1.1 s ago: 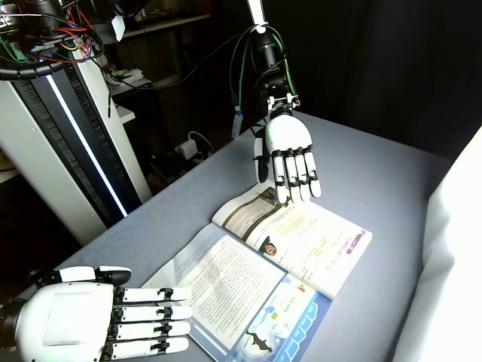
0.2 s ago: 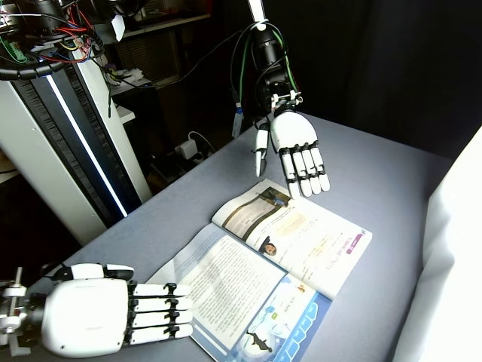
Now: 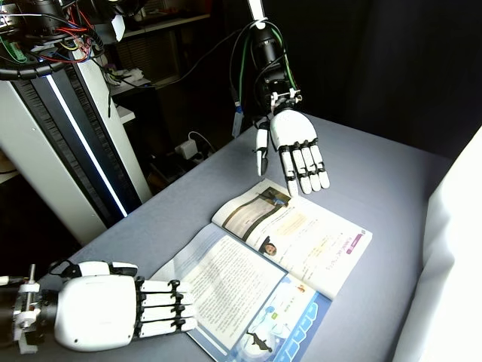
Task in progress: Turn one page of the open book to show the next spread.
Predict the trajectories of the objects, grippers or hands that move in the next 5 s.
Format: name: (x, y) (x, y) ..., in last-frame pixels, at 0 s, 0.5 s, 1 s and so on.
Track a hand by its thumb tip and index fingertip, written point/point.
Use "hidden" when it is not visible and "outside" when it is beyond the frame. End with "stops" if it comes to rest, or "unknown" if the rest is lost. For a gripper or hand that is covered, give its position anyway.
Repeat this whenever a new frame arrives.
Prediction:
printed book page: (238, 296) (240, 295) (243, 293) (263, 281) (288, 247) (297, 238) (297, 233) (293, 236) stops
left white robot hand: (137, 269)/(190, 287) (143, 269)/(195, 285) (149, 268)/(202, 283) (169, 257)/(222, 269) (203, 227)/(255, 231) (227, 182)/(281, 178) (230, 143)/(287, 127) (211, 160)/(279, 150) (181, 197)/(244, 205) (149, 235)/(206, 262) (127, 261)/(179, 302)
right white robot hand: (261, 175)/(294, 197) (264, 172)/(298, 190) (267, 169)/(301, 185) (267, 167)/(301, 181) (271, 159)/(309, 170) (261, 158)/(308, 170) (267, 154)/(304, 176) (269, 154)/(307, 173) (267, 159)/(308, 172) (265, 164)/(308, 171) (264, 167)/(308, 170)

